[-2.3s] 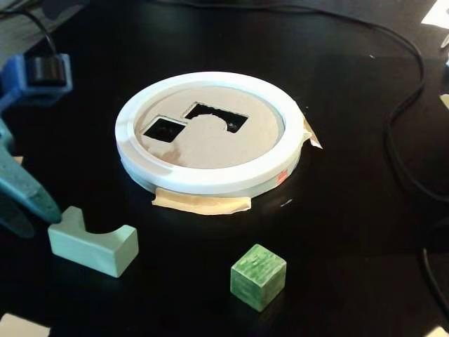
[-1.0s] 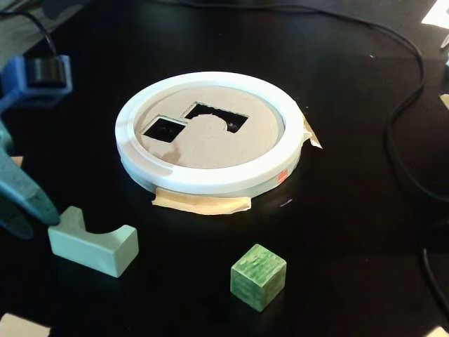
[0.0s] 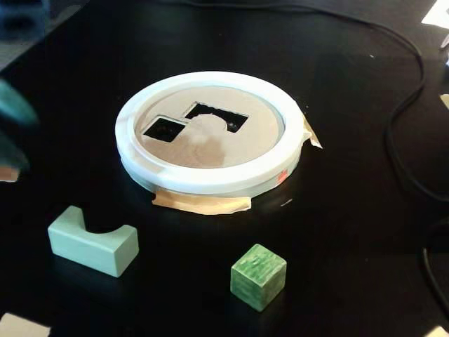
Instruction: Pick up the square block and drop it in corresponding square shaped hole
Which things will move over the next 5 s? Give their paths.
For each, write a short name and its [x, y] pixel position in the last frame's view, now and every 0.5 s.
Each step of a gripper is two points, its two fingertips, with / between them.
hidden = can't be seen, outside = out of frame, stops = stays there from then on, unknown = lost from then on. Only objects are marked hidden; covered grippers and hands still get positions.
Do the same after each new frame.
green cube block: [258, 277] [258, 277] [258, 277] [258, 277] [257, 277] [233, 266] [208, 133] [194, 72] [168, 75] [157, 97] [169, 116]
gripper: [40, 175]/[52, 141] [108, 131]/[153, 106] [216, 208]/[277, 220] [232, 271]/[292, 295] [228, 277]/[278, 298] [225, 277]/[248, 287] [199, 147]/[225, 151] [187, 67]/[211, 66] [130, 79]/[153, 82] [160, 107]/[181, 109] [158, 125]/[179, 127]

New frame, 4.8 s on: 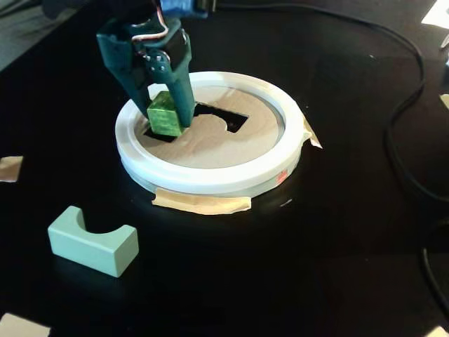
green cube block: [168, 114] [170, 119] [167, 119] [167, 119] [167, 119] [168, 121] [166, 124] stops
gripper: [158, 124]/[179, 126] [158, 125]/[190, 128] [133, 122]/[181, 131] [138, 90]/[187, 93] [164, 105]/[211, 105] [165, 125]/[214, 126] [160, 124]/[208, 128] [130, 96]/[178, 102] [163, 125]/[214, 128] [165, 134]/[213, 137] [160, 145]/[208, 152]

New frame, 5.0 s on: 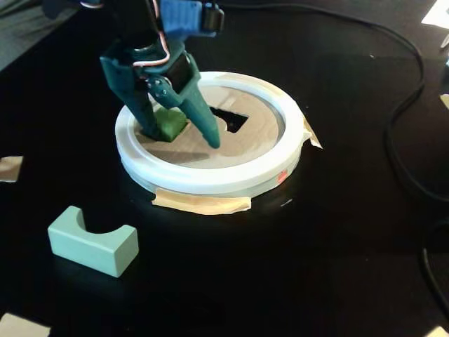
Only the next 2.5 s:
gripper: [160, 145]/[208, 152] [131, 102]/[183, 104] [53, 175]/[85, 157] [51, 243]/[74, 223] [51, 250]/[75, 232] [49, 251]/[73, 235]

